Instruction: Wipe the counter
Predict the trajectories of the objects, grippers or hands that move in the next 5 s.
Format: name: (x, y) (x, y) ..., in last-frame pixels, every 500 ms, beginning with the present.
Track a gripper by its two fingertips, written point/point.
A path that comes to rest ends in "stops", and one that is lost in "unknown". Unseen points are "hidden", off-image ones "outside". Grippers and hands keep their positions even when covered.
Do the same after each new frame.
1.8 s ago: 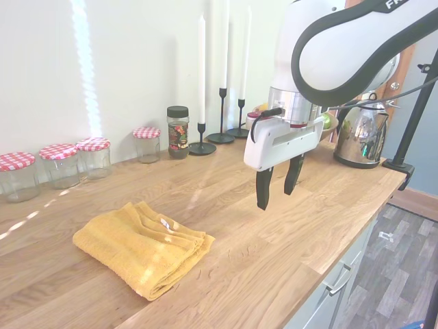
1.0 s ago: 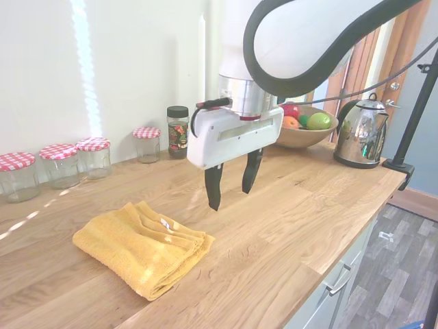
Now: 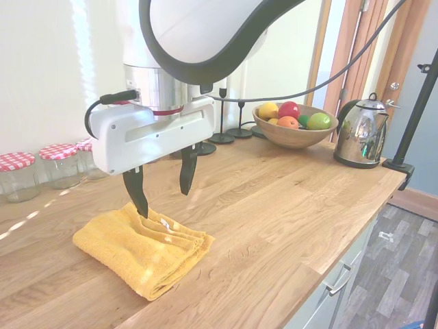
yellow folded towel: (142, 248) (142, 248) (142, 248) (141, 249) (140, 248) (141, 248) (142, 245) (142, 245) (177, 224) (207, 206) (233, 192)
robot gripper: (145, 217)/(185, 194) (123, 233)/(164, 207) (113, 255)/(152, 224) (109, 261)/(147, 228) (109, 260)/(139, 231) (113, 256)/(132, 235) (120, 250)/(129, 238) (120, 250)/(129, 238) (158, 226)/(165, 215) (189, 208)/(196, 197) (218, 194)/(225, 184)

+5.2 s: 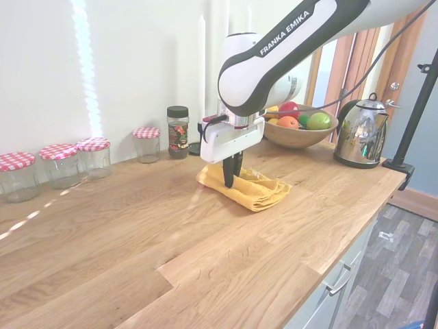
yellow folded towel: (244, 186) (282, 173) (293, 169) (282, 172) (265, 179) (238, 193) (208, 209) (176, 226) (152, 238) (146, 242) (143, 245)
robot gripper: (229, 188)/(236, 179) (268, 173)/(275, 165) (280, 169)/(286, 162) (269, 172)/(276, 164) (252, 180)/(259, 171) (224, 195)/(231, 185) (192, 213)/(199, 202) (156, 231)/(165, 219) (130, 243)/(139, 231) (123, 248)/(134, 233) (116, 253)/(137, 233)

